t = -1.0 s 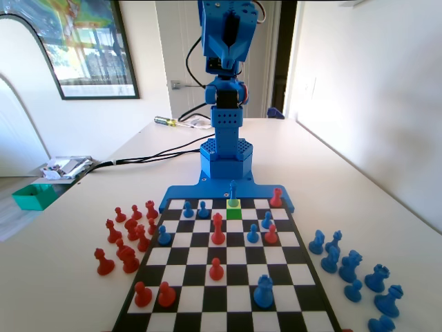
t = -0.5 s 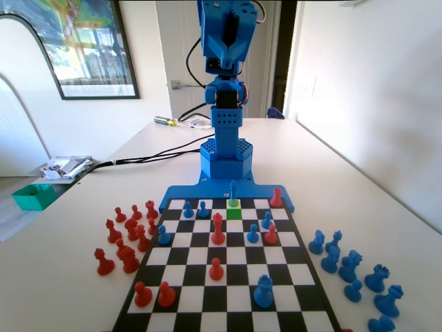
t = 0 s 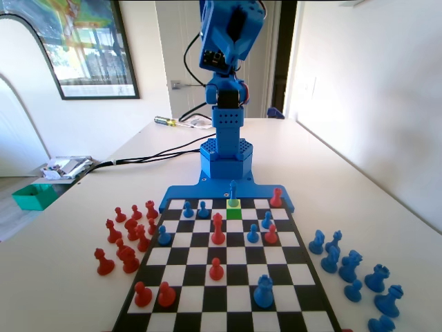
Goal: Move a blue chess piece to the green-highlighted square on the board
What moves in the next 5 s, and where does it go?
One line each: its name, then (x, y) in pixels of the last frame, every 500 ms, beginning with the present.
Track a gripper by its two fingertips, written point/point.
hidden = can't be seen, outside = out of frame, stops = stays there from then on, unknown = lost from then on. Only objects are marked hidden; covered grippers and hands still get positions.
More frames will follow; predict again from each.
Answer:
gripper: (228, 76)/(228, 76) (221, 81)/(221, 81) (219, 135)/(219, 135) (224, 179)/(226, 177) (226, 191)/(228, 187) (230, 196)/(233, 191) (234, 202)/(237, 196) (235, 208)/(238, 202) (235, 209)/(237, 206) (235, 206)/(236, 205) (237, 213)/(238, 211)

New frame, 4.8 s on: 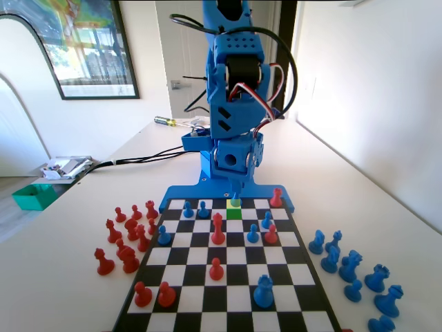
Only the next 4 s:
blue chess king: (235, 195) (237, 202) (235, 205) stops
gripper: (236, 208)/(237, 206) (237, 216)/(238, 214) (234, 220)/(236, 217) (233, 219)/(237, 213) (236, 202)/(241, 196) (238, 147)/(238, 147) (231, 96)/(231, 96) (226, 103)/(226, 103) (225, 84)/(225, 84)

